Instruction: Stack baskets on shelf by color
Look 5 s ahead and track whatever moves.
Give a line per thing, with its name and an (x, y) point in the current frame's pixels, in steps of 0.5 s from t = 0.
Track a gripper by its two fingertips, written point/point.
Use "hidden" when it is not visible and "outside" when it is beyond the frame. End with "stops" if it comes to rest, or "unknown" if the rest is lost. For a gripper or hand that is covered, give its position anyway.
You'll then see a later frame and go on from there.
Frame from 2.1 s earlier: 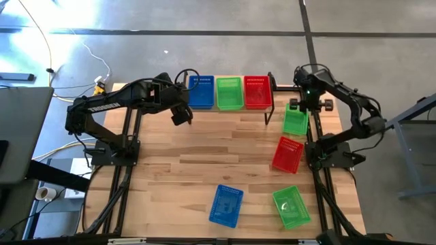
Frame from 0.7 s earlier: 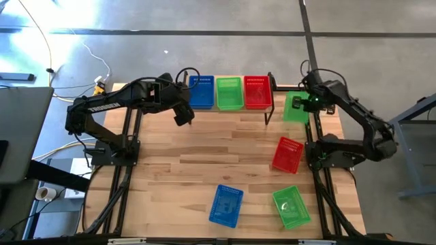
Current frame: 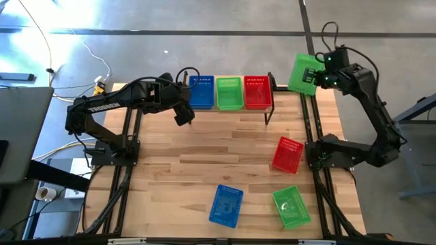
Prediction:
green plastic basket: (306, 75) (297, 65) (274, 62) (255, 60) (247, 63) (240, 69) (233, 79) (231, 87) (231, 87) (231, 91) (231, 92)
robot's right gripper: (315, 79)/(315, 79) (304, 69)/(304, 69) (282, 63)/(282, 63) (261, 62)/(261, 62) (253, 62)/(253, 62) (250, 68)/(250, 68) (241, 85)/(241, 85) (239, 90)/(239, 90) (241, 90)/(241, 90) (240, 89)/(242, 90) (243, 84)/(247, 83)

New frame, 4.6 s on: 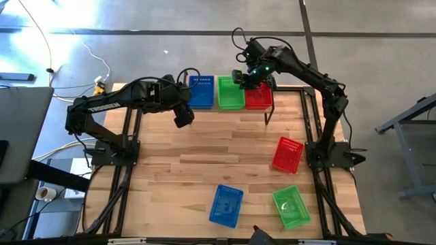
red plastic basket: (288, 154) (288, 154) (288, 154) (288, 154) (288, 154) (288, 154) (288, 154) (288, 154) (287, 155) (283, 158) (271, 156)
robot's left gripper: (184, 95)/(188, 105) (184, 95)/(188, 105) (186, 101)/(190, 110) (184, 108)/(188, 117) (186, 116)/(190, 124) (186, 120)/(191, 128) (186, 120)/(191, 128) (186, 120)/(191, 128) (186, 119)/(191, 127) stops
robot's right gripper: (239, 89)/(243, 90) (245, 87)/(249, 86) (245, 104)/(248, 101) (258, 114)/(261, 111) (276, 128)/(279, 125) (282, 145)/(285, 143) (282, 162)/(286, 157) (284, 171)/(287, 166) (284, 173)/(287, 168) (285, 173)/(285, 173) (270, 168)/(270, 168)

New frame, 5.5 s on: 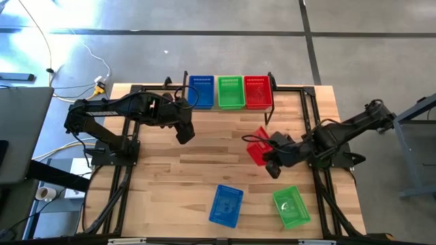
red plastic basket: (261, 146) (254, 129) (263, 98) (265, 81) (259, 85) (258, 88) stops
robot's left gripper: (185, 115)/(191, 123) (188, 114)/(193, 123) (189, 114)/(194, 122) (189, 114)/(194, 122) (189, 114)/(194, 122) (189, 114)/(194, 122) (189, 114)/(194, 122) (188, 114)/(194, 122) (188, 115)/(194, 122) (191, 126)/(198, 132) (198, 151)/(204, 158)
robot's right gripper: (263, 159)/(263, 159) (260, 145)/(260, 145) (271, 107)/(271, 107) (273, 98)/(273, 98) (266, 100)/(266, 100) (265, 102)/(265, 102) (265, 104)/(265, 100) (264, 102)/(265, 95) (265, 101)/(266, 95) (266, 106)/(268, 100) (262, 121)/(264, 115)

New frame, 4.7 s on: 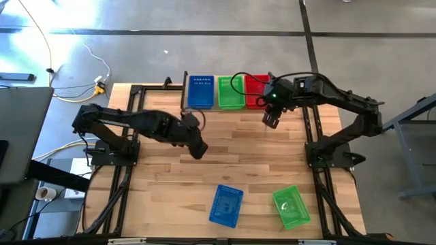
blue plastic basket: (226, 206) (226, 206) (226, 206) (226, 205) (224, 205) (218, 208) (220, 179) (220, 148) (213, 109) (203, 82) (199, 74)
robot's left gripper: (193, 136)/(200, 142) (199, 160)/(205, 167) (205, 179)/(211, 186) (211, 187)/(217, 193) (209, 194)/(215, 200) (214, 195)/(214, 195) (222, 175)/(222, 175) (218, 136)/(218, 136) (208, 98)/(208, 98) (195, 75)/(195, 75) (190, 72)/(190, 72)
robot's right gripper: (265, 110)/(268, 104) (260, 127)/(263, 121) (258, 136)/(261, 131) (258, 141)/(261, 135) (259, 141)/(261, 135) (259, 141)/(261, 135) (259, 136)/(263, 131) (259, 127)/(263, 122) (260, 120)/(263, 114) (259, 119)/(262, 113) (259, 115)/(262, 110)

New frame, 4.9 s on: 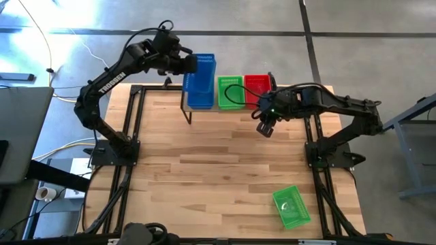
blue plastic basket: (200, 73) (197, 77) (198, 80) (199, 83) (200, 86) (200, 88) (200, 91) stops
robot's left gripper: (191, 70)/(191, 70) (188, 74)/(188, 74) (192, 79)/(192, 79) (190, 81)/(190, 81) (190, 82)/(190, 82) (188, 85)/(188, 85) (188, 84)/(190, 84) (189, 86)/(192, 86) (186, 83)/(189, 83) (191, 89)/(194, 91) (195, 109)/(197, 112)
robot's right gripper: (259, 116)/(262, 111) (258, 114)/(261, 109) (257, 114)/(260, 108) (257, 114)/(260, 108) (258, 114)/(261, 109) (258, 114)/(261, 109) (258, 115)/(261, 109) (258, 115)/(261, 110) (258, 117)/(261, 111) (262, 130)/(264, 124) (270, 151)/(272, 145)

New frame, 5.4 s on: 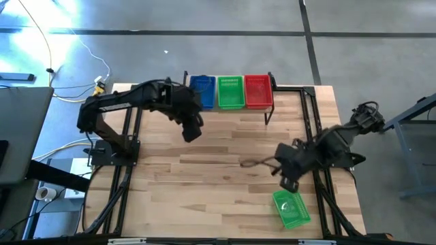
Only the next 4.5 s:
green plastic basket: (292, 207) (292, 207) (292, 207) (292, 207) (292, 207) (292, 207) (292, 207) (287, 204) (269, 190) (252, 172)
robot's left gripper: (196, 122)/(198, 126) (200, 141)/(201, 144) (206, 150)/(206, 154) (204, 156)/(205, 160) (204, 158)/(205, 162) (204, 158)/(205, 162) (204, 158)/(204, 163) (203, 150)/(204, 154) (195, 129)/(196, 133) (186, 111)/(187, 115)
robot's right gripper: (280, 174)/(282, 167) (288, 202)/(288, 195) (300, 222)/(299, 214) (297, 232)/(295, 225) (293, 233)/(291, 226) (293, 230)/(292, 223) (295, 227)/(295, 226) (286, 222)/(286, 222) (265, 209)/(265, 209) (243, 185)/(243, 185)

